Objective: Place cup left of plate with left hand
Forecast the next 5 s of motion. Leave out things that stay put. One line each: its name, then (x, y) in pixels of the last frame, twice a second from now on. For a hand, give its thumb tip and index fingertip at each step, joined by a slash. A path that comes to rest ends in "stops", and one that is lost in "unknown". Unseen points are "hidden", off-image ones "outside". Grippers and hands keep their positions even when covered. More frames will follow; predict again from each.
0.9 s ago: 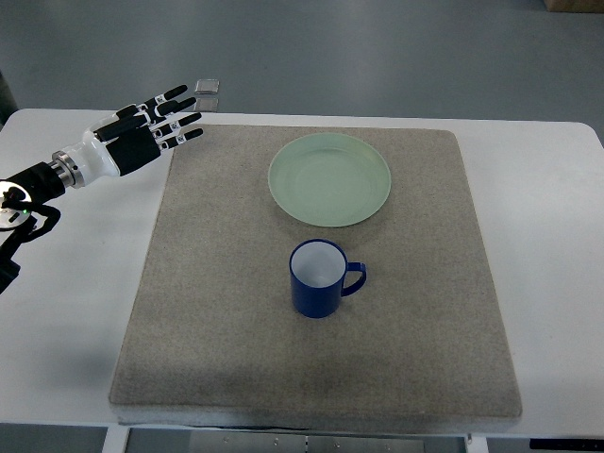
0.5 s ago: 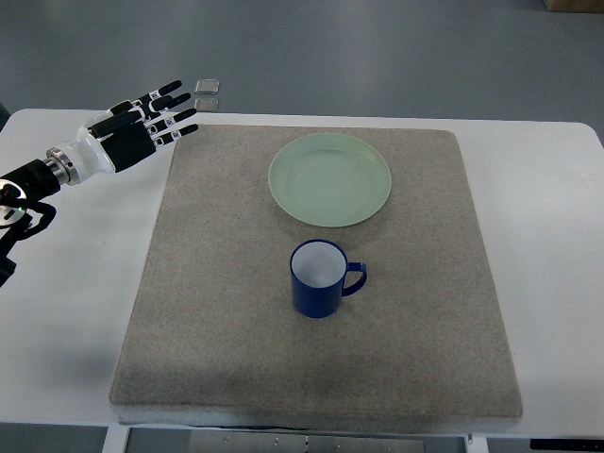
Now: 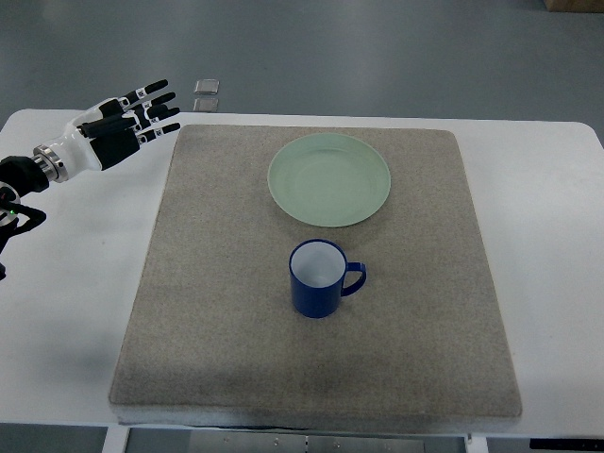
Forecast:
blue mug with white interior: (321, 278) (321, 278) (321, 278) (321, 278) (321, 278) (321, 278) (321, 278) (321, 279) (320, 283) (289, 249) (230, 181)
black and white robot hand: (134, 121)/(167, 82) (178, 179)/(197, 124) (222, 235)/(236, 167) (263, 281)/(285, 208) (293, 301)/(319, 226) (310, 305)/(337, 230) (317, 307)/(343, 236) (319, 305)/(345, 244) (320, 304)/(345, 250) (292, 263)/(310, 215) (239, 190)/(244, 143)

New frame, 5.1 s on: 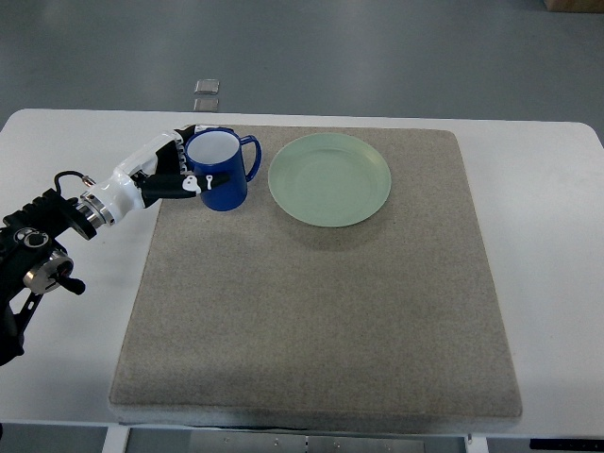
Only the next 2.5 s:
blue mug with white interior: (220, 169) (203, 170) (187, 172) stops
black and white robot hand: (229, 176)/(232, 130) (214, 176)/(212, 132) (199, 176)/(192, 135) (199, 176)/(183, 118) (149, 105)/(127, 50) (100, 58)/(121, 22)

